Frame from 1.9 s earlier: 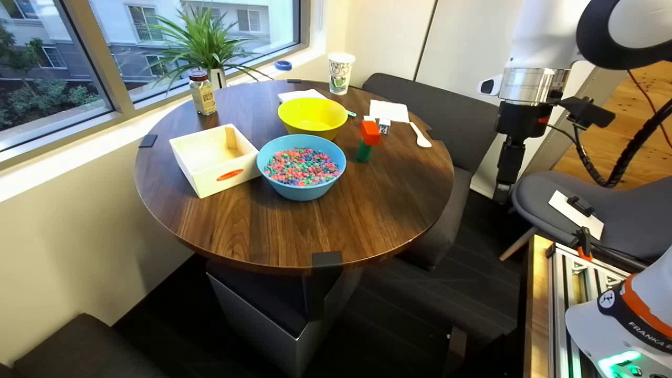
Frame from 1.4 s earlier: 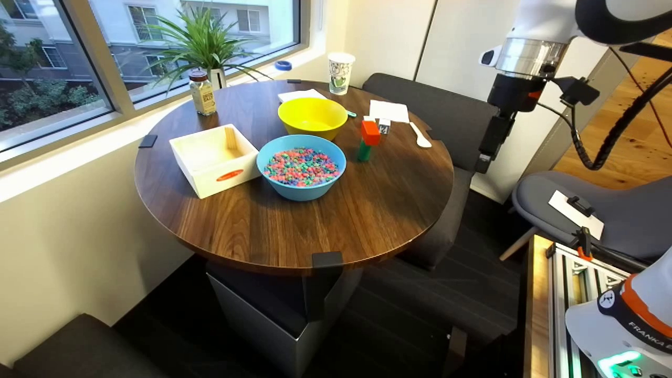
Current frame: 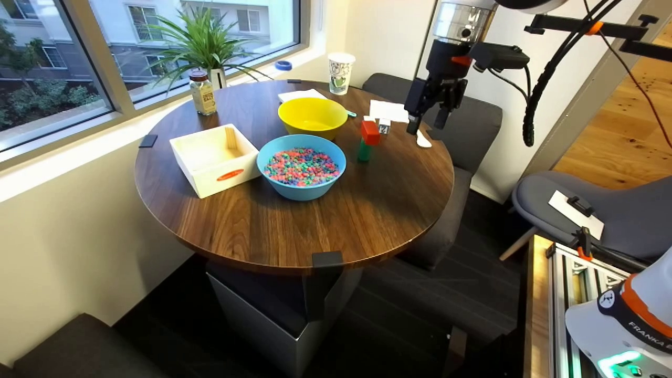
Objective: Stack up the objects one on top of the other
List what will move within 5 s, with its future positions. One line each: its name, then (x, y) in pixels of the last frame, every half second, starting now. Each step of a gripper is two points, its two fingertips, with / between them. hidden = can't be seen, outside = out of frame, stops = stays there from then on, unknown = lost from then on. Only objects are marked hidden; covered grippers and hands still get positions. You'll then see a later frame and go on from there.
red rectangular block: (370, 132) (370, 132) (370, 132) (370, 132) (370, 132) (370, 132) (370, 132) (370, 132) (372, 129) (377, 122) (390, 101)
gripper: (437, 128)/(413, 134) (437, 111)/(410, 115) (423, 110)/(395, 113) (402, 112)/(373, 112) (391, 119)/(361, 118) (386, 125)/(361, 124) (386, 123)/(356, 122) (382, 127)/(357, 126) (375, 130)/(364, 130) (377, 119)/(366, 119) (391, 96)/(378, 99)

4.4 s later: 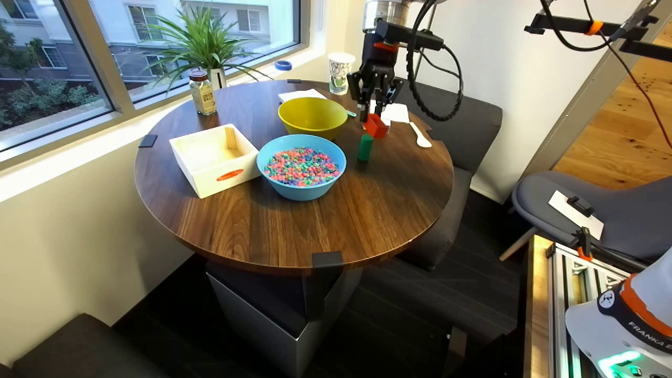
red rectangular block: (375, 126) (387, 105) (394, 95) (393, 88) (383, 81) (374, 75) hidden hidden hidden (365, 107) (370, 118)
gripper: (376, 123)/(365, 122) (388, 100)/(376, 103) (397, 81)/(384, 88) (399, 78)/(385, 85) (402, 69)/(388, 76) (386, 57)/(371, 62) (375, 50)/(360, 53) (371, 68)/(357, 72) (363, 95)/(348, 98) (366, 107)/(351, 107) (378, 110)/(364, 109)

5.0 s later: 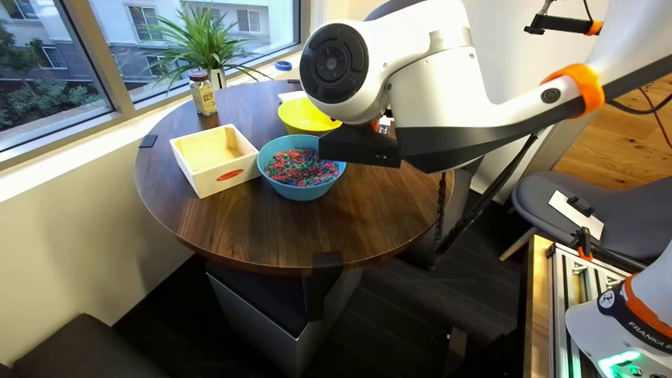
gripper: (378, 110)/(364, 109) (378, 104)/(364, 103) (374, 111)/(360, 109) (375, 114)/(361, 112) (375, 113)/(362, 112) (375, 113)/(361, 112) (381, 115)/(355, 113) (388, 115)/(350, 112) (395, 86)/(356, 79) (398, 83)/(359, 75) (398, 80)/(359, 71)

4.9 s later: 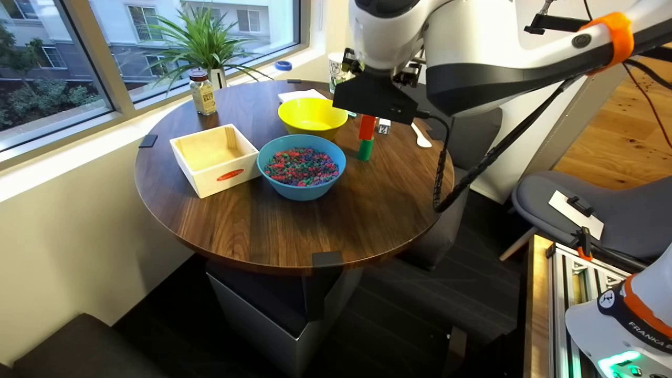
gripper: (398, 81)/(360, 72) (396, 76)/(359, 61) (419, 95)/(383, 83) (423, 96)/(386, 85) (424, 97)/(391, 89) (424, 109)/(394, 106) (418, 116)/(389, 118) (411, 118)/(384, 120) (406, 119)/(379, 123) (403, 120)/(378, 124) (401, 122)/(377, 125)

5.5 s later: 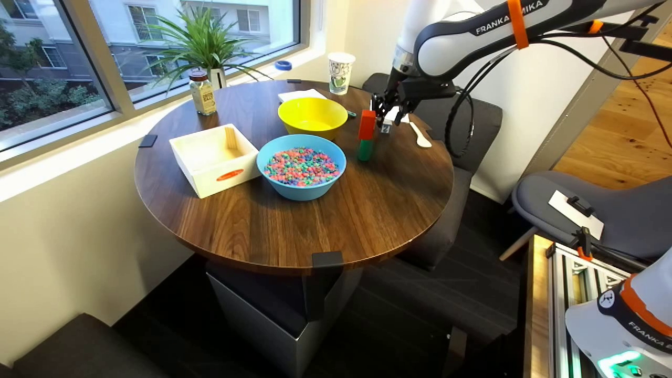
alphabet cube with dark blue face: (386, 126) (387, 124) (382, 110) (375, 95) (370, 82) (374, 86) (371, 92) (371, 97) (371, 101) stops
gripper: (395, 124)/(380, 126) (392, 124)/(382, 125) (382, 96)/(372, 97) (371, 75)/(360, 74) (379, 82)/(366, 82) (382, 85)/(369, 85) (378, 91)/(365, 91) (378, 97)/(365, 97) (377, 101)/(364, 101) stops

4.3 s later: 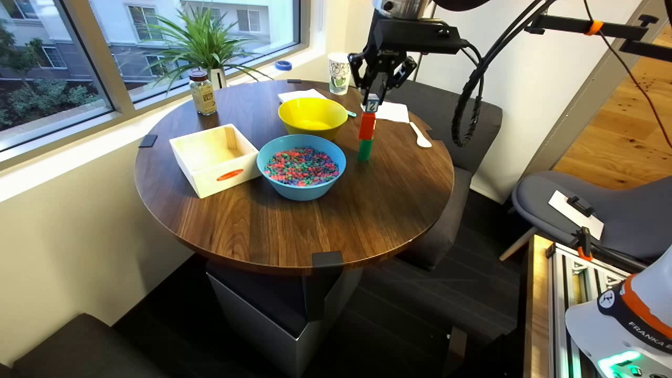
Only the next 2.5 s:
gripper: (378, 102)/(365, 102) (380, 104)/(366, 105) (380, 105)/(366, 106) (389, 102)/(358, 103) (392, 89)/(353, 89) (400, 64)/(360, 64)

